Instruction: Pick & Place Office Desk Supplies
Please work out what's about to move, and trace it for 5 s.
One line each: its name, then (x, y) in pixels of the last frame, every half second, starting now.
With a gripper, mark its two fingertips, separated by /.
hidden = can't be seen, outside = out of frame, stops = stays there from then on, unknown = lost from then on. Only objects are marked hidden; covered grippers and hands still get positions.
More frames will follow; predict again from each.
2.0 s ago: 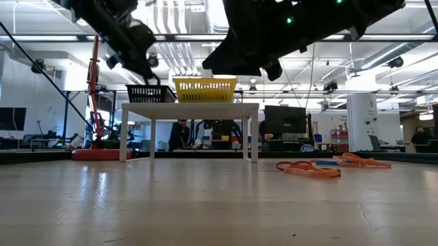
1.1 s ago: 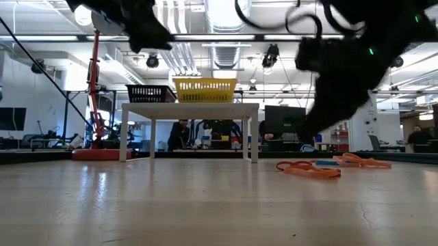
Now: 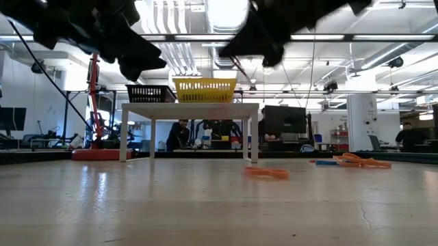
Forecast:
red rubber band: (231, 87) (201, 25) (208, 74) hidden hidden hidden hidden hidden hidden hidden hidden
orange rubber band: (267, 173) (266, 173) (266, 173) (266, 173) (266, 173) (266, 173) (266, 173) (262, 170) (237, 104) (216, 61) (202, 58)
robot's right gripper: (223, 61)/(223, 61) outside (208, 64)/(208, 64) (203, 82)/(206, 83) (234, 67)/(237, 69) (267, 103)/(266, 107) (253, 159)/(259, 159) (270, 177)/(270, 176) (226, 104)/(226, 104) (217, 8)/(217, 9) (204, 48)/(204, 48)

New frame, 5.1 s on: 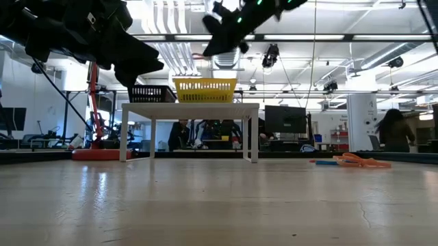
orange rubber band: (353, 159) (353, 159) (353, 159) (353, 159) (353, 157) (349, 146) (346, 135) (322, 144) (296, 153) (275, 161) (280, 159)
orange rubber band: (349, 161) (349, 161) (349, 161) (349, 161) (348, 160) (342, 152) (336, 145) (311, 152) (284, 161) (260, 169) (261, 169)
robot's right gripper: (204, 55)/(204, 55) (203, 85)/(203, 85) (218, 74)/(223, 76) (292, 82)/(293, 83) (348, 134)/(355, 134) (356, 162)/(359, 160) (342, 136)/(342, 136) (251, 63)/(251, 63) (245, 95)/(245, 96) (272, 165)/(272, 167) (278, 151)/(275, 154)

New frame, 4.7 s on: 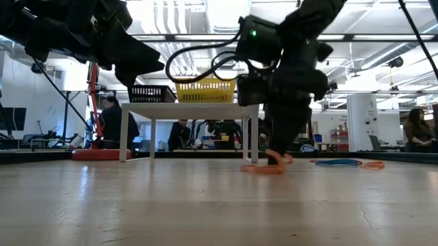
orange rubber band: (278, 159) (281, 159) (244, 76) (211, 52) hidden hidden hidden hidden hidden hidden hidden
orange rubber band: (261, 169) (261, 169) (260, 169) (259, 169) (259, 169) (259, 169) (259, 169) (259, 169) (259, 169) (268, 166) (219, 94)
robot's right gripper: (274, 162)/(272, 166) (285, 162)/(282, 162) (269, 85)/(269, 85) (200, 34)/(200, 34) (209, 89)/(210, 89) (222, 71)/(226, 73) (244, 84)/(245, 85) (247, 139)/(258, 143) (239, 157)/(254, 162) (257, 166)/(261, 166) (214, 85)/(214, 85)

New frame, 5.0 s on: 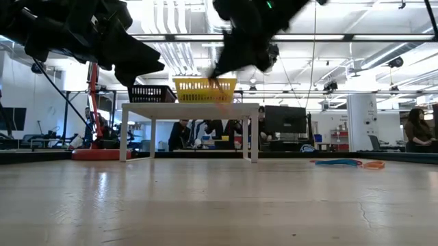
blue rubber band: (337, 163) (337, 163) (337, 163) (337, 163) (337, 163) (337, 163) (337, 163) (337, 163) (337, 163) (337, 163) (332, 153)
robot's left gripper: (164, 68)/(160, 58) (164, 69)/(159, 59) (164, 68)/(159, 59) (163, 72)/(158, 62) (169, 58)/(165, 47) (182, 63)/(180, 54) (182, 64)/(179, 55) (180, 70)/(177, 61) (179, 73)/(176, 65) (179, 73)/(176, 64) (177, 76)/(175, 67)
robot's right gripper: (214, 85)/(214, 85) (202, 44)/(202, 44) (214, 78)/(214, 78) (226, 73)/(231, 75) (264, 77)/(268, 78) (249, 87)/(252, 89) (224, 94)/(224, 94) (229, 78)/(229, 78) (301, 101)/(302, 102) (343, 153)/(351, 152) (348, 164)/(350, 163)

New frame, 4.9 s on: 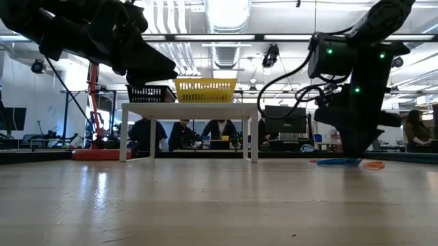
blue rubber band: (339, 162) (307, 119) (265, 89) (259, 159) (257, 173) (255, 170) (250, 172) stops
red rubber band: (336, 162) (305, 141) (268, 135) (269, 168) (270, 175) (258, 154) (223, 108) (198, 90) (204, 90) (185, 89) hidden
robot's left gripper: (177, 76)/(175, 67) (177, 76)/(174, 66) (179, 61)/(174, 51) (177, 58)/(171, 48) (176, 60)/(170, 49) (177, 60)/(171, 49) (190, 38)/(184, 24) (211, 61)/(208, 46) (216, 42)/(214, 37) (209, 43)/(209, 43) (214, 2)/(214, 2)
robot's right gripper: (348, 162)/(351, 162) (314, 131)/(314, 131) (272, 87)/(272, 87) (248, 136)/(250, 145) (207, 173)/(219, 173) (217, 131)/(217, 131) (209, 53)/(209, 53) (201, 42)/(201, 42) (202, 38)/(202, 38) (216, 2)/(219, 11) (259, 35)/(264, 38)

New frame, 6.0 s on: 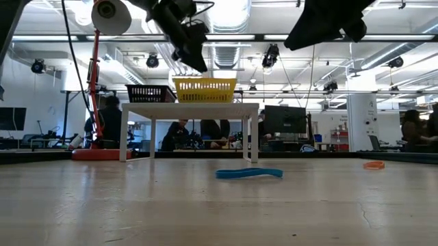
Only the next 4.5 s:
orange rubber band: (374, 165) (374, 165) (374, 165) (368, 165) (312, 148) (261, 101) (249, 85) (247, 83) (230, 63) (208, 38)
robot's left gripper: (202, 74)/(205, 73) (207, 58)/(209, 55) (218, 42)/(217, 35) (196, 55)/(193, 46) (193, 53)/(190, 44) (213, 55)/(210, 47) (235, 79)/(234, 68) (250, 80)/(253, 73) (249, 87)/(249, 85) (222, 72)/(222, 72)
robot's right gripper: (286, 46)/(290, 48) (331, 113)/(339, 114) (356, 158)/(365, 156) (366, 171)/(370, 170) (315, 149)/(315, 149) (261, 93)/(262, 94) (254, 80)/(254, 80) (254, 80)/(254, 80) (254, 81)/(254, 81) (252, 66)/(253, 75)

